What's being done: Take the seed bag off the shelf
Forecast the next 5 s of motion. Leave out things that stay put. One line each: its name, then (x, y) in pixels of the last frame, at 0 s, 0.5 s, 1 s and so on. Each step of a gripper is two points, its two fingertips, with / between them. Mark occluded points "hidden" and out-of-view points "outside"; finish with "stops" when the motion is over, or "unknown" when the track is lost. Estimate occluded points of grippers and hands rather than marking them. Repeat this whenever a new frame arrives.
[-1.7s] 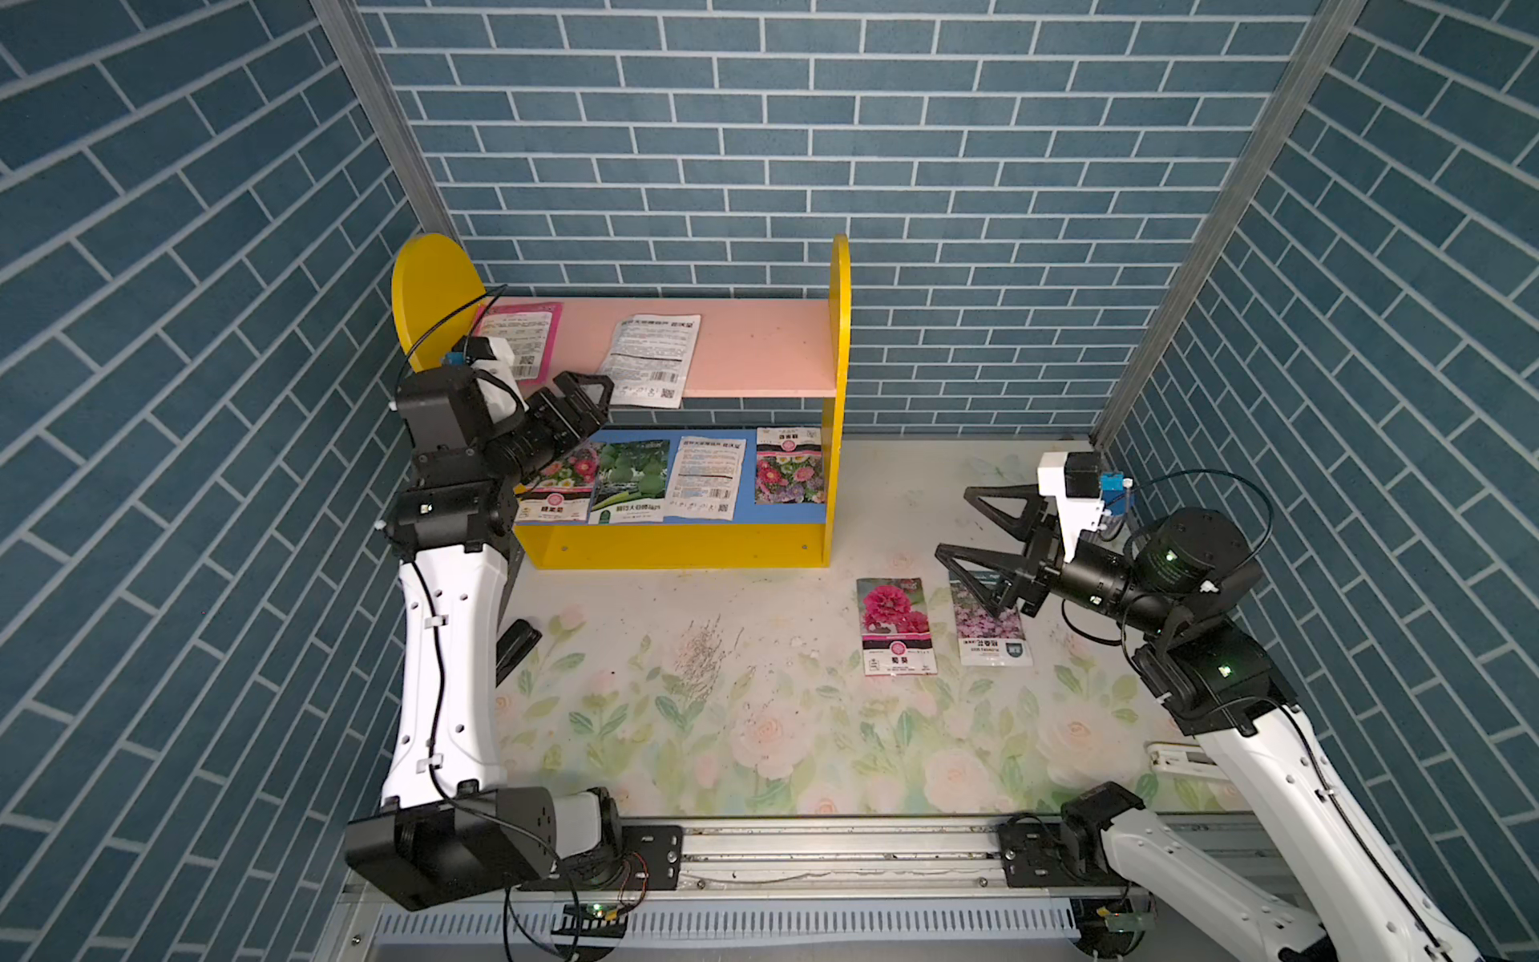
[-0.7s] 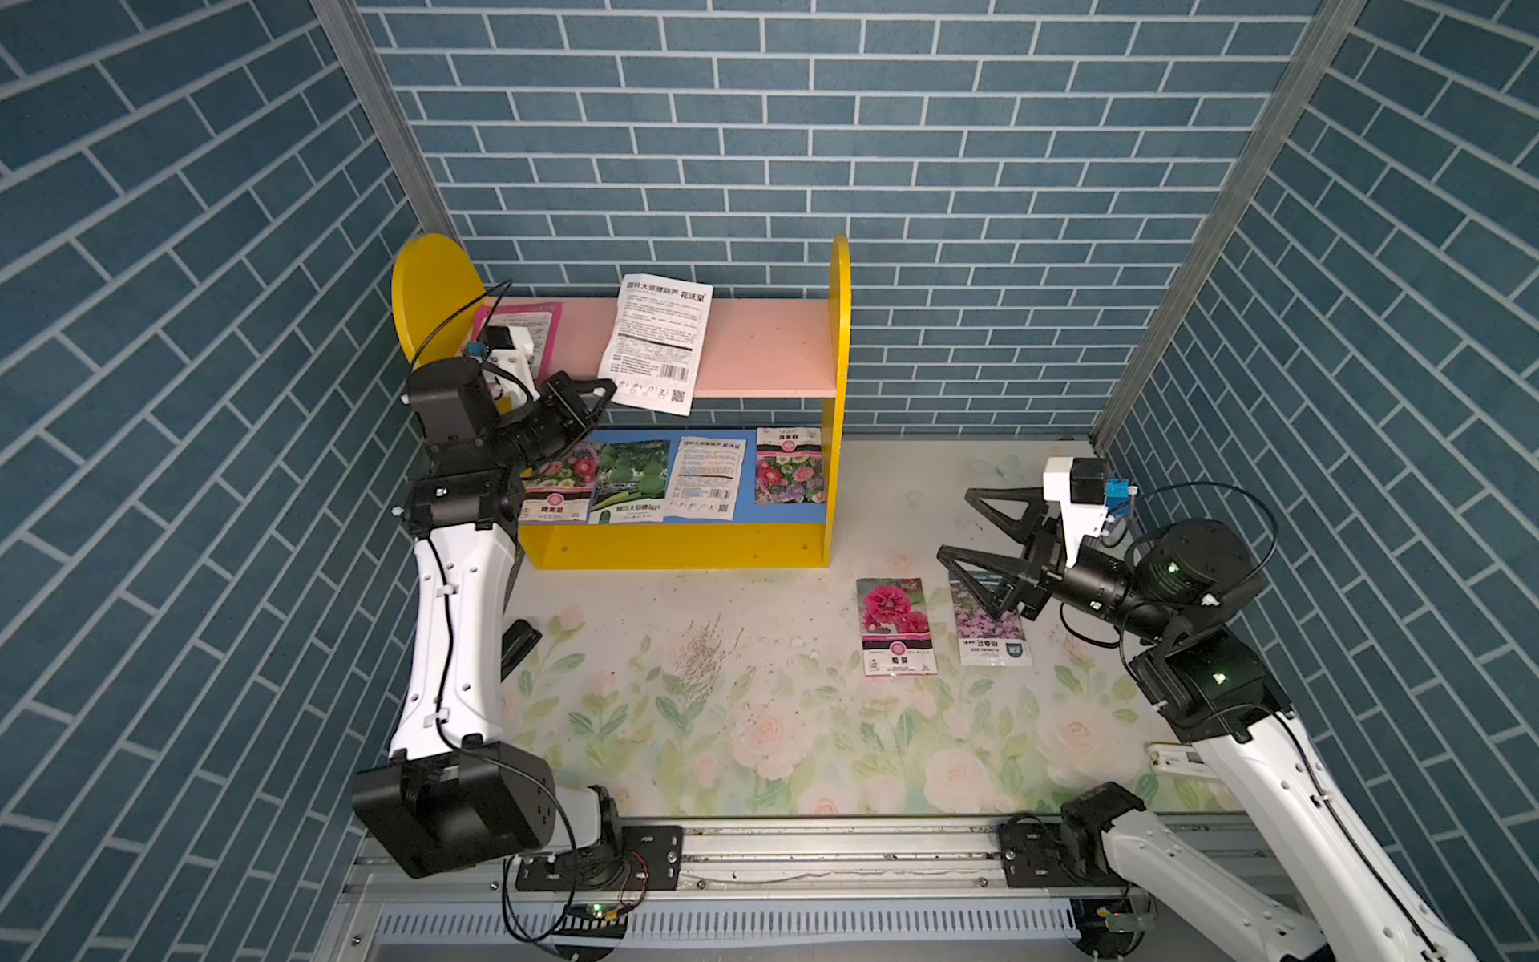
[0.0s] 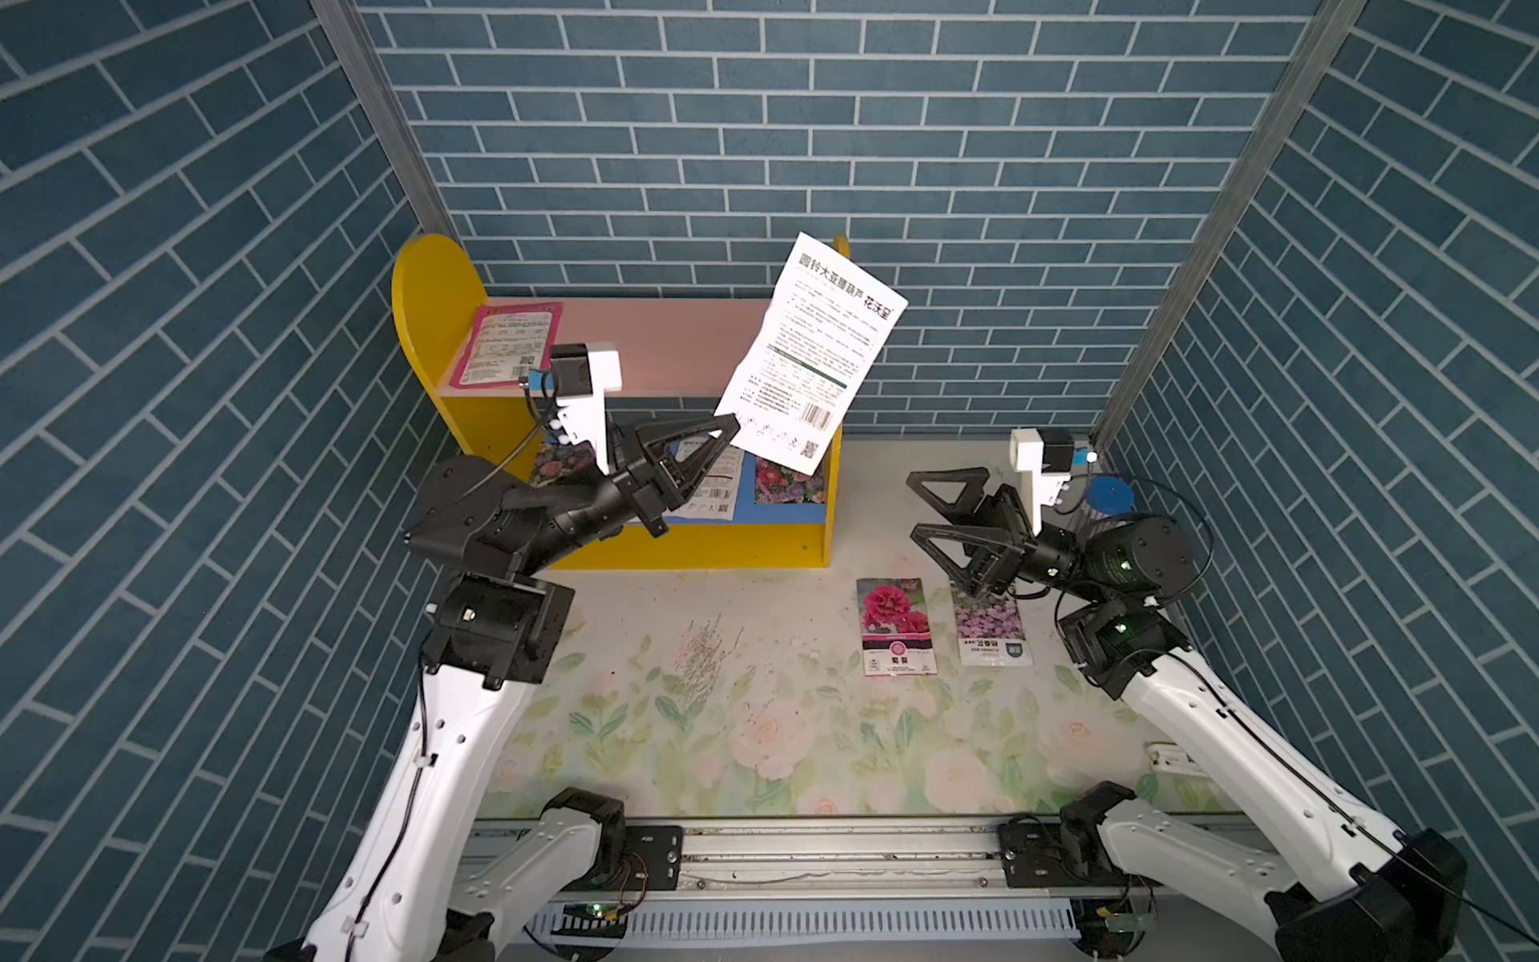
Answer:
white seed bag: (813, 354) (866, 383) (867, 396) (861, 406) (882, 415) (887, 419) (880, 467) (842, 575) (820, 628) (812, 629) (809, 634)
robot's left gripper: (732, 418)/(734, 419) (787, 462)/(788, 465) (792, 473)/(793, 476) (789, 486)/(790, 489) (791, 487)/(792, 490) (797, 470)/(805, 487) (754, 466)/(807, 505) (724, 505)/(783, 544) (723, 522)/(781, 560) stops
robot's right gripper: (916, 530)/(910, 480) (924, 480)/(909, 439) (917, 469)/(907, 437) (914, 463)/(906, 432) (913, 466)/(905, 439) (911, 454)/(910, 452) (908, 492)/(909, 491) (867, 582)/(867, 582) (838, 630)/(839, 630) stops

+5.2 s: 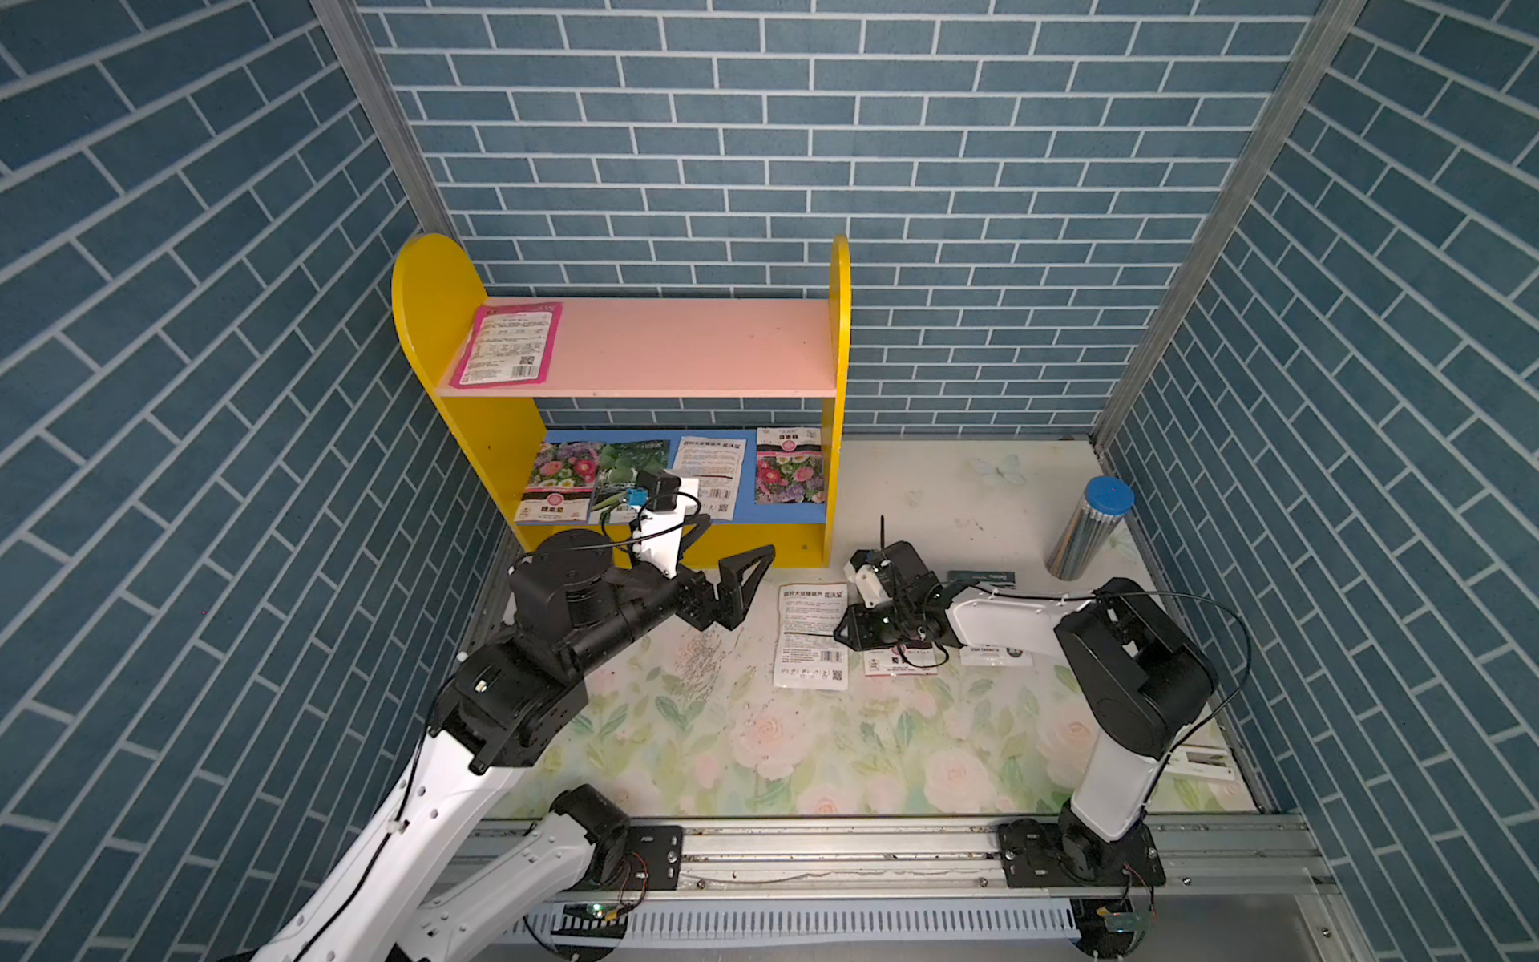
pink-bordered seed bag: (507, 344) (507, 344) (507, 344) (507, 344) (507, 344) (507, 344) (558, 342) (609, 346) (623, 349) stops
robot's left gripper: (712, 519)/(773, 551) (707, 518)/(769, 545) (675, 472)/(749, 487) (602, 361)/(693, 360) (464, 344)/(549, 320) (454, 364)/(530, 340) (489, 370)/(564, 351) (573, 374)/(647, 357) (548, 352)/(626, 325) (521, 388)/(576, 350) (549, 395)/(588, 367)
robot's right gripper: (834, 637)/(846, 635) (828, 602)/(870, 587) (867, 586)/(908, 546) (909, 554)/(954, 502) (910, 552)/(957, 502) (908, 554)/(956, 504) stops

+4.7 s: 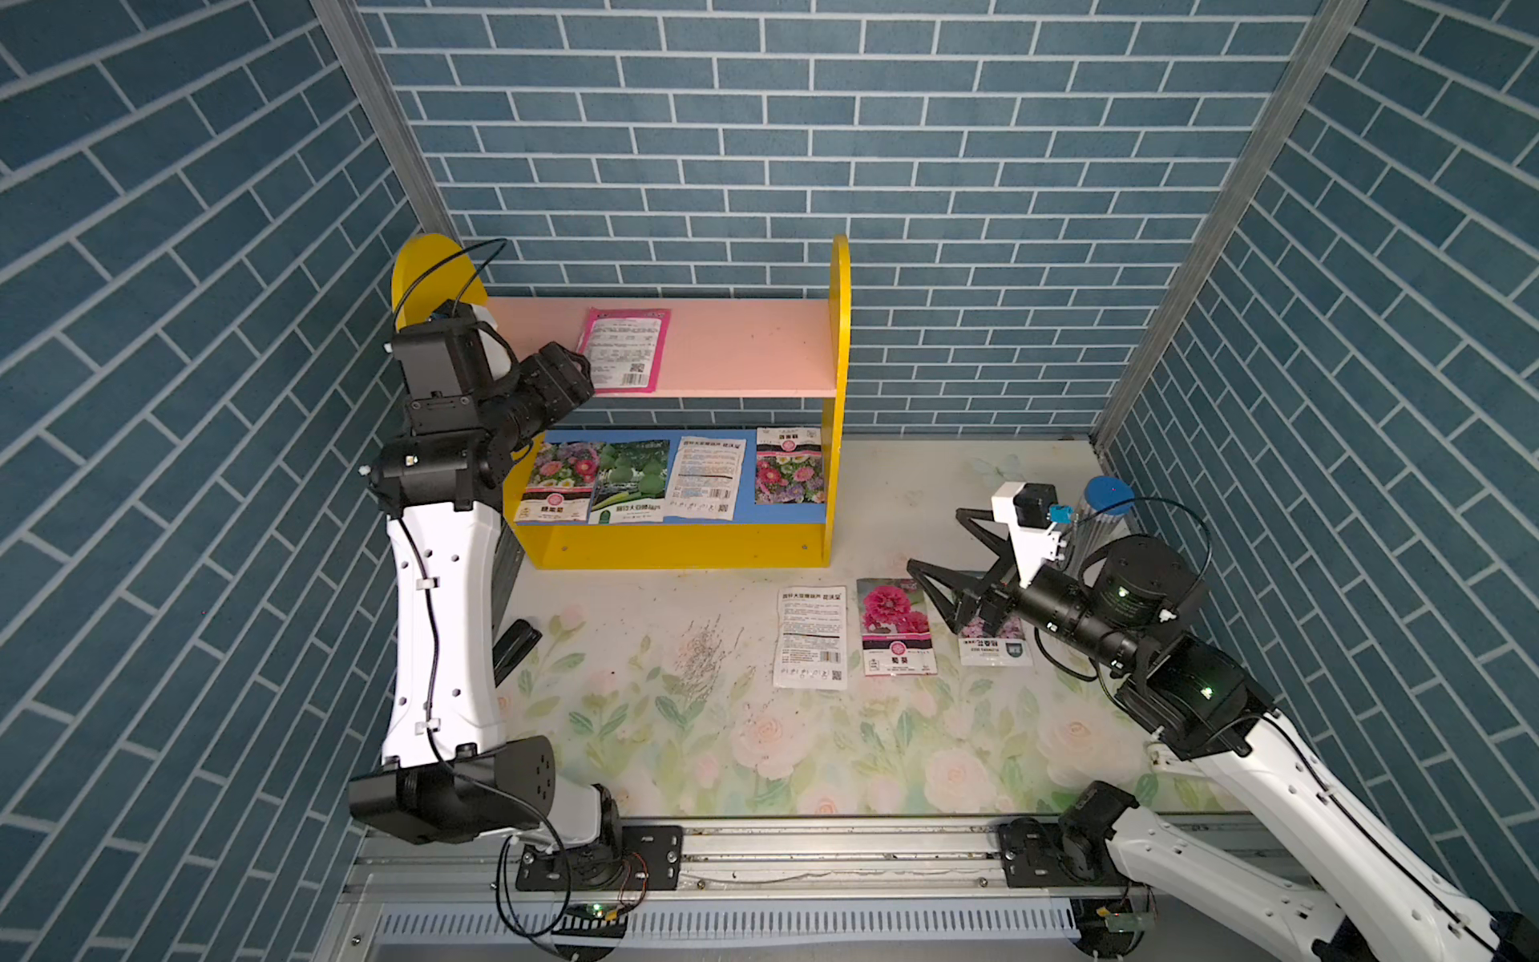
pink-bordered seed bag: (623, 349) (623, 349) (629, 347) (650, 341) (672, 335) (711, 363) (768, 422) (795, 442) (804, 455) (810, 529) (765, 599)
robot's left gripper: (539, 394)/(584, 361) (554, 397)/(589, 372) (567, 394)/(581, 382) (579, 360)/(581, 358) (613, 365)/(614, 364) (654, 417)/(655, 418) (696, 490)/(697, 492) (720, 499)/(720, 501) (694, 474)/(736, 495) (671, 498)/(733, 528) (658, 551)/(723, 579)
robot's right gripper: (909, 564)/(955, 515) (905, 563)/(951, 515) (904, 565)/(950, 517) (903, 567)/(949, 520) (883, 558)/(912, 513) (863, 518)/(861, 482) (857, 481)/(835, 449) (828, 467)/(823, 461) (835, 483)/(834, 482) (839, 549)/(839, 548) (784, 632)/(785, 631)

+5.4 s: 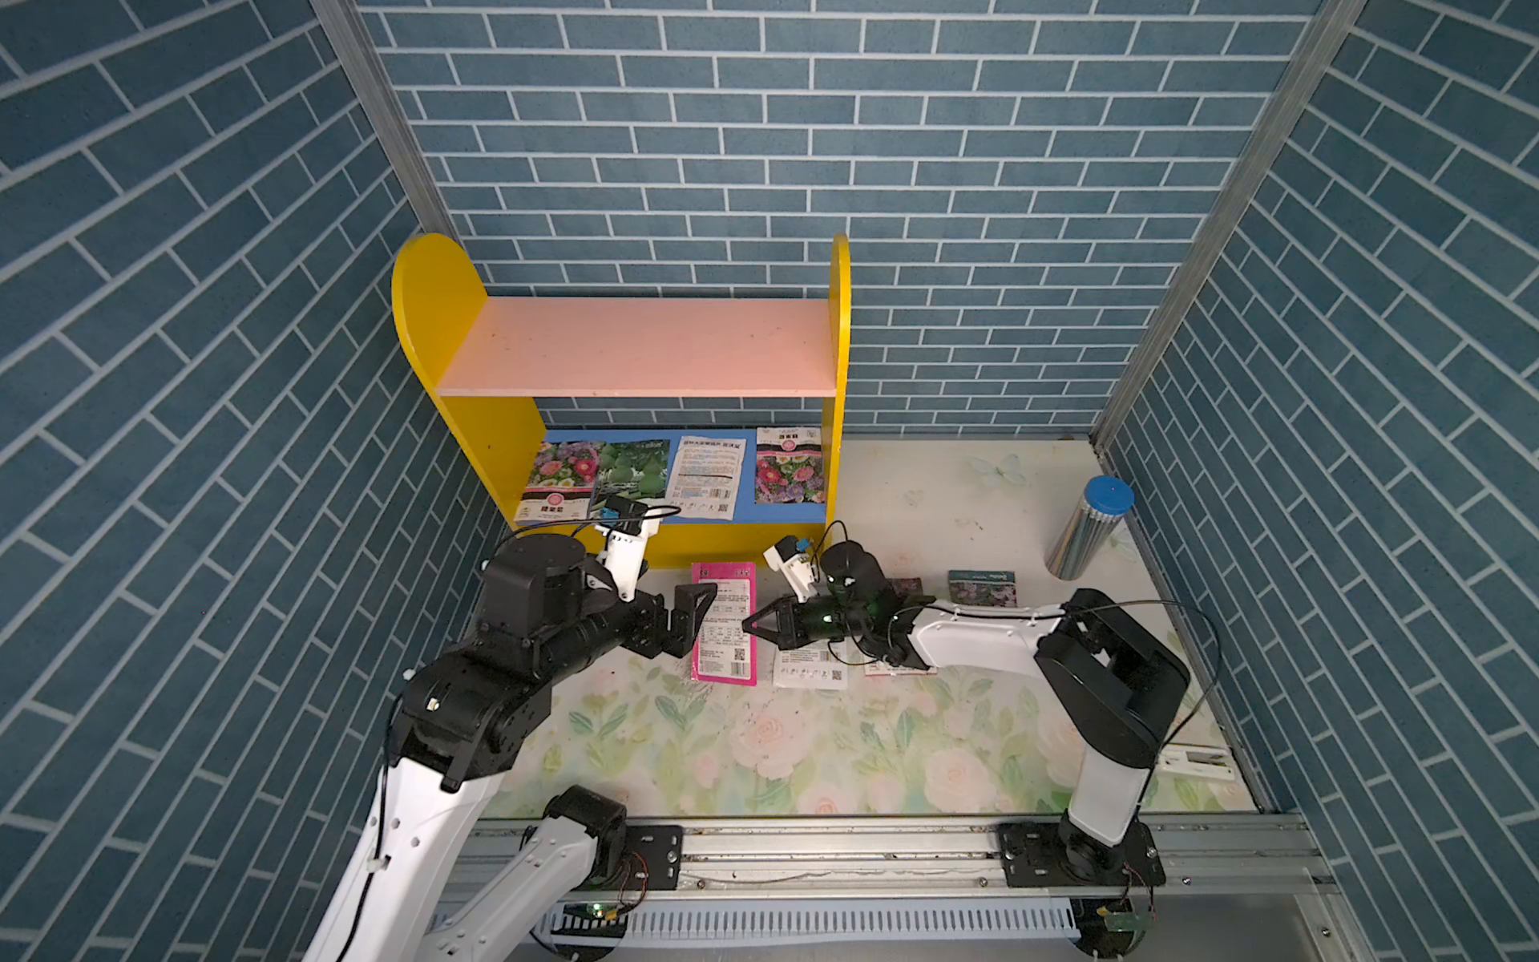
robot's left gripper: (650, 565)/(716, 590) (652, 565)/(718, 589) (655, 561)/(720, 584) (661, 557)/(725, 579) (680, 530)/(742, 544) (720, 506)/(779, 511) (754, 470)/(809, 472) (763, 444)/(819, 449) (768, 462)/(816, 469) (768, 475)/(815, 483) (756, 494)/(804, 501)
robot's right gripper: (743, 627)/(743, 627) (748, 631)/(749, 631) (752, 632)/(767, 630) (758, 634)/(783, 622) (811, 630)/(847, 593) (876, 611)/(922, 572) (903, 608)/(954, 569) (910, 608)/(963, 571) stops

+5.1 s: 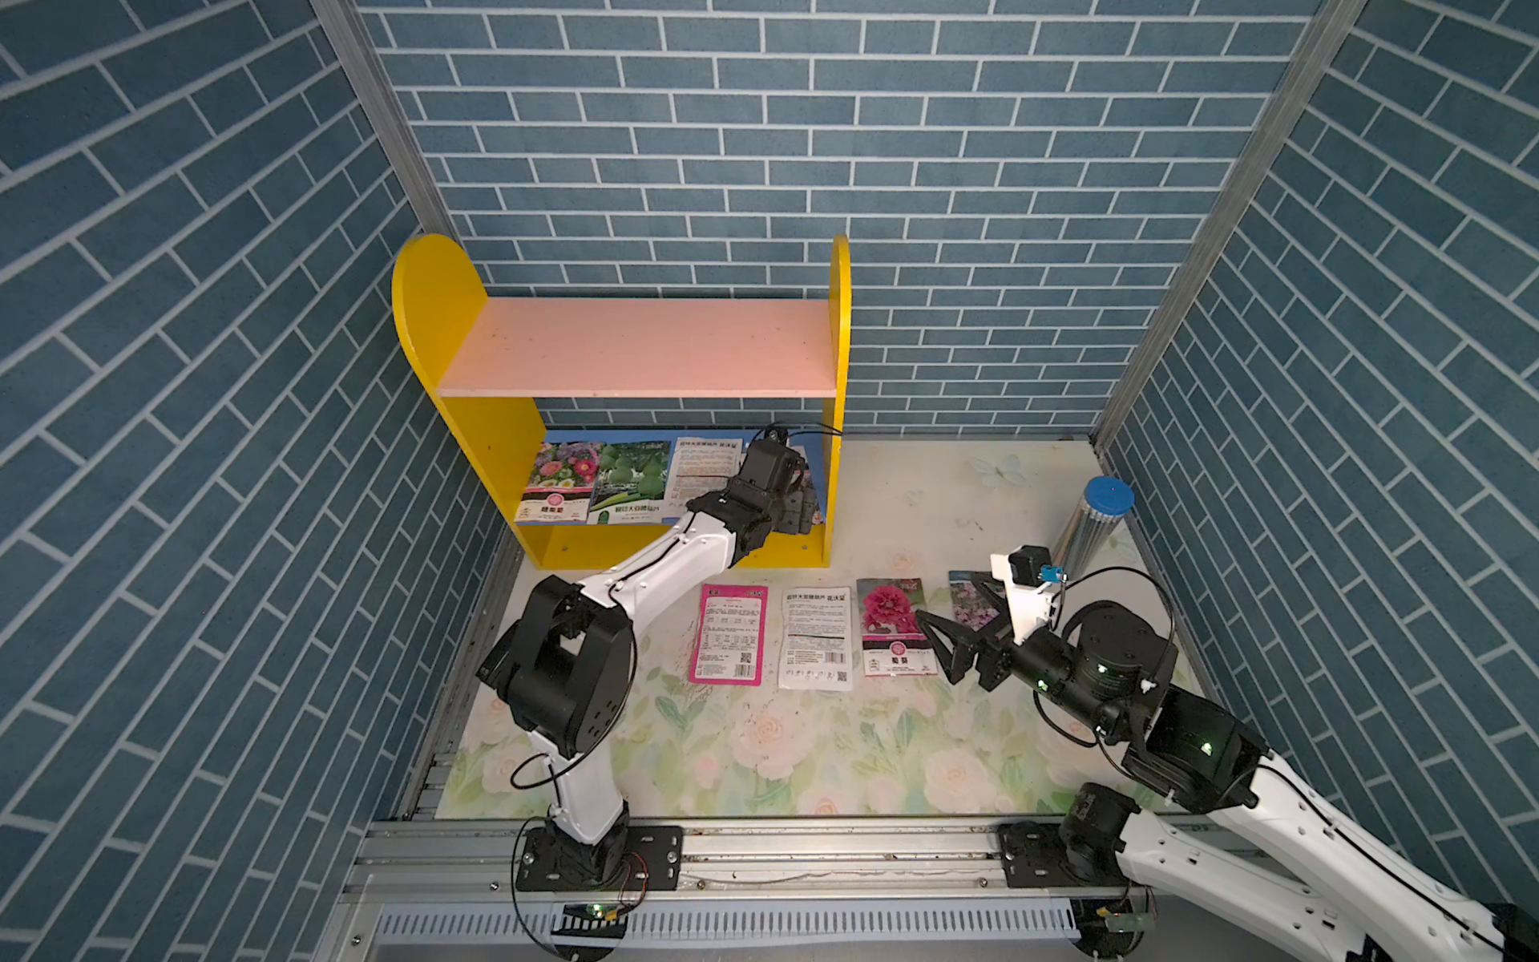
mixed-flower seed bag: (779, 486) (779, 486) (779, 486) (779, 486) (782, 484) (782, 475) (802, 486) (837, 515) (865, 532) (885, 541) (895, 599)
robot's left gripper: (754, 493)/(804, 501) (744, 491)/(802, 493) (732, 539)/(776, 525) (739, 543)/(776, 527) (757, 524)/(780, 512) (769, 513)/(771, 512) (761, 517)/(763, 517) (792, 571)/(793, 573) (808, 586)/(809, 588) (778, 554)/(820, 581) (742, 549)/(796, 569)
robot's right gripper: (917, 614)/(970, 578) (911, 611)/(963, 575) (901, 611)/(952, 575) (895, 611)/(946, 575) (897, 611)/(948, 574) (902, 612)/(953, 575) (889, 594)/(932, 566) (879, 577)/(887, 546) (880, 550)/(879, 547) (905, 556)/(905, 555) (908, 606)/(909, 606)

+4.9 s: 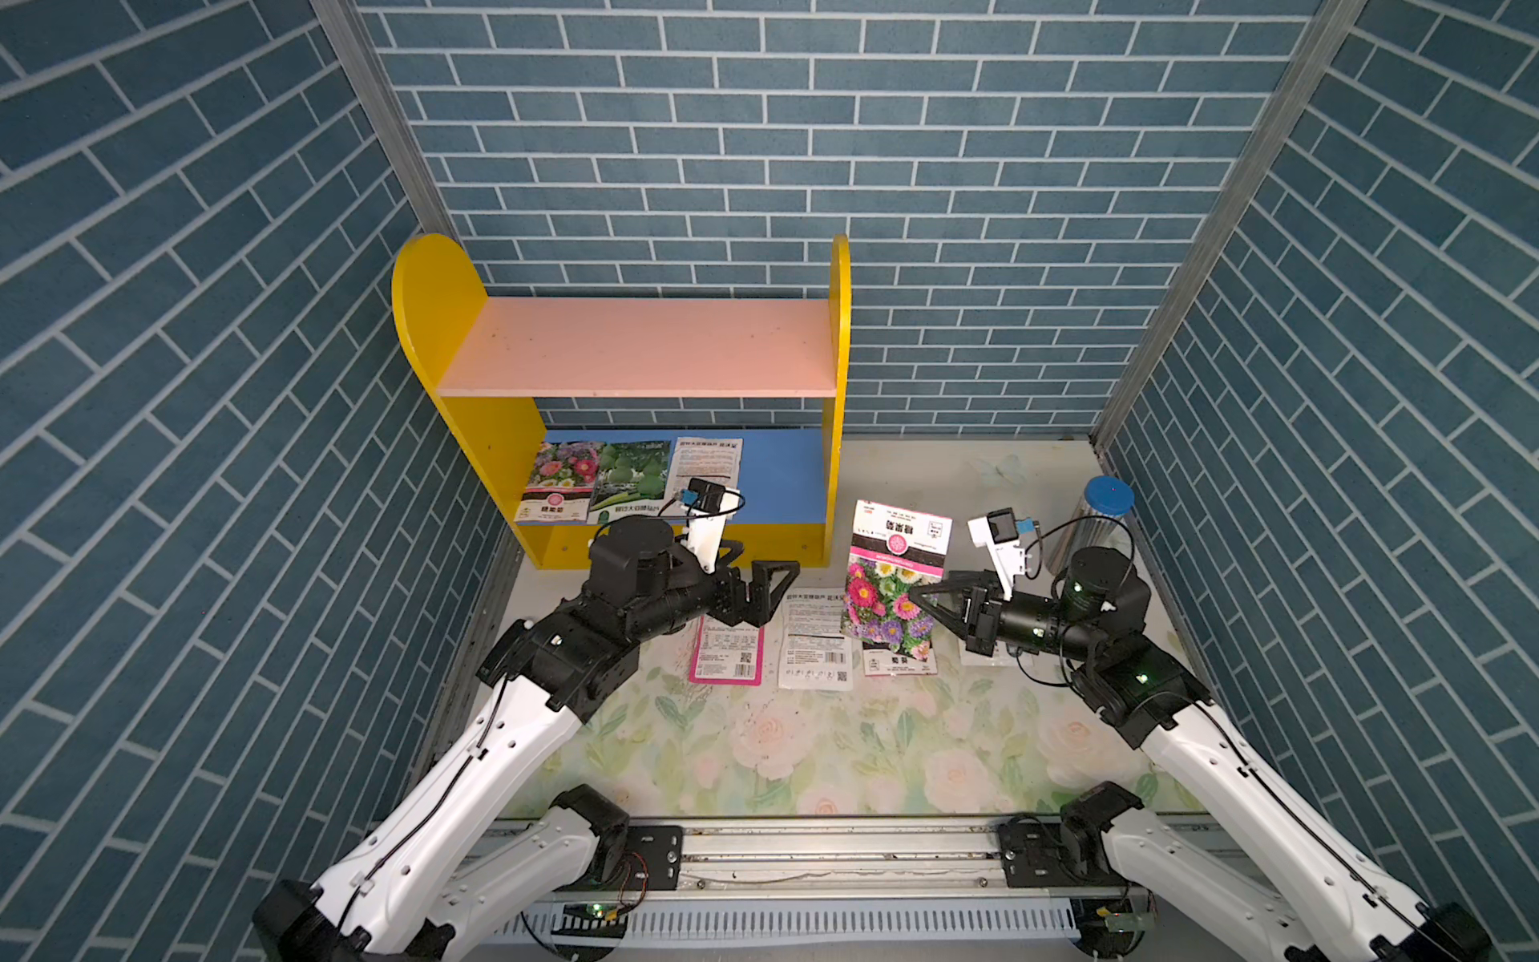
mixed-flower seed bag: (895, 577) (895, 685) (904, 748) stops
robot's left gripper: (744, 547)/(798, 568) (739, 551)/(793, 571) (740, 557)/(794, 577) (742, 559)/(796, 579) (744, 562)/(797, 582) (749, 587)/(802, 603) (788, 645)/(846, 660) (795, 648)/(845, 657) (798, 643)/(843, 650) (795, 625)/(838, 631) (788, 579)/(840, 582)
robot's right gripper: (910, 593)/(910, 592) (904, 702)/(905, 701) (923, 761)/(924, 761) (925, 756)/(927, 756) (920, 742)/(934, 742) (930, 725)/(960, 727) (924, 666)/(973, 663) (940, 660)/(990, 657) (944, 660)/(995, 657) (945, 660)/(996, 657) (933, 653)/(983, 646)

